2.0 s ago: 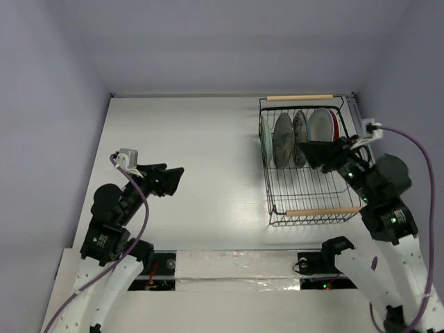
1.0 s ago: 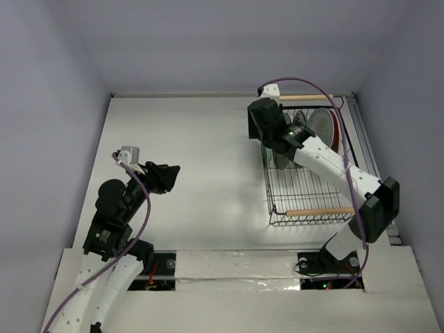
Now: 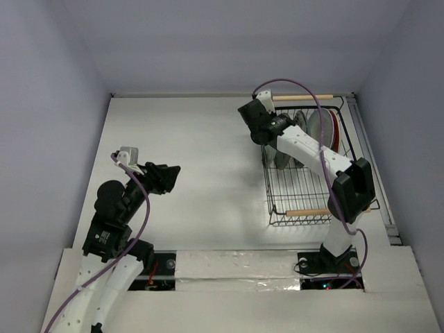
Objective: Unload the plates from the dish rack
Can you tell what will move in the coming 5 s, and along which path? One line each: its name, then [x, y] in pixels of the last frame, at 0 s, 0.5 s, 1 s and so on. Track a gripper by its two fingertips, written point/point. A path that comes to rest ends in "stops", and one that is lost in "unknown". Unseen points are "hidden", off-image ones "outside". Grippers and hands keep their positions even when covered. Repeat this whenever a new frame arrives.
green plate with flower: [269, 139] hidden [244, 106] [177, 152] [169, 157] [173, 162] stops
grey reindeer plate: [283, 141] [283, 141] [283, 141] [283, 141] [282, 139] [282, 139] [282, 139] [282, 139] [285, 136] [282, 123] [236, 106]
left gripper: [180, 167]/[166, 165] [181, 167]/[165, 164] [178, 166]/[159, 164] [175, 165]/[156, 164] [175, 165]/[156, 164] [176, 165]/[156, 164] [170, 166]/[163, 164] [171, 166]/[163, 164] [173, 166]/[162, 164] stops
right gripper: [265, 139]/[269, 139] [264, 130]/[268, 130] [264, 101]/[266, 105] [192, 143]/[194, 146] [183, 148]/[186, 151] [179, 157]/[192, 161] [248, 133]/[259, 137] [278, 136]/[289, 138] [282, 137]/[289, 137] [283, 125]/[287, 126] [253, 111]/[255, 114]

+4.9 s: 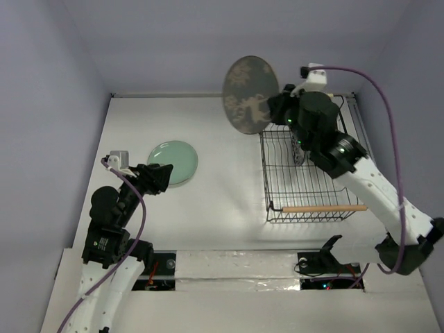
grey reindeer plate: [250, 95] [178, 153] [165, 157] [169, 162] stops
blue floral-rimmed plate: [299, 137] [299, 137] [299, 137] [299, 137] [299, 137] [299, 137] [299, 137] [302, 134] [309, 113] [215, 113] [183, 147]
right gripper: [267, 101]/[269, 105] [193, 150]/[196, 152] [180, 155]/[183, 157] [179, 158]/[191, 162] [204, 155]/[212, 157] [273, 139]/[285, 140] [293, 139]/[302, 139] [298, 133]/[302, 133] [315, 121]/[318, 123] [237, 110]/[240, 113] [203, 141]/[205, 144]

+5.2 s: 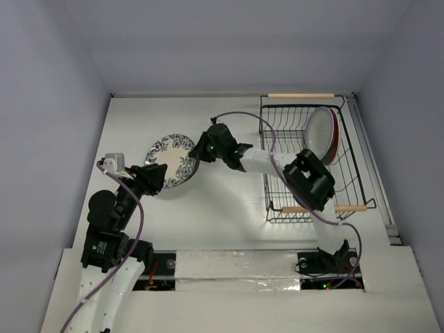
white plate with pale blue rim: [319, 134] [319, 134] [319, 134] [319, 134] [319, 134] [319, 134] [319, 134] [313, 126] [294, 107] [209, 128] [173, 153]
black wire dish rack: [311, 159] [311, 159] [311, 159] [311, 159] [311, 159] [311, 159] [306, 155] [300, 152] stops
right gripper: [189, 154]/[191, 157] [186, 154]/[193, 157] [210, 149]/[221, 152] [291, 130]/[301, 135] [314, 136]/[325, 140] [315, 139]/[324, 142] [315, 141]/[320, 143] [315, 134]/[319, 136] [306, 115]/[309, 118] [228, 129]/[230, 132] [192, 150]/[194, 153]

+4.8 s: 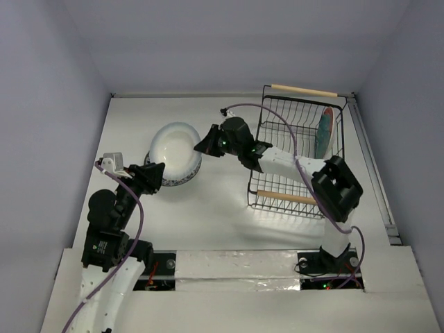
red plate with teal flower: [325, 135] [325, 135] [325, 135] [325, 135] [325, 135] [325, 132] [325, 128] [290, 103] [200, 142] [170, 152] [170, 153]
right gripper: [194, 148]/[196, 151] [189, 153]/[192, 156] [185, 157]/[200, 162] [261, 129]/[272, 134] [307, 134]/[319, 136] [320, 132]/[326, 133] [321, 128]/[326, 128] [303, 112]/[306, 115] [218, 141]/[221, 144] [189, 150]/[192, 153] [183, 150]/[195, 154]

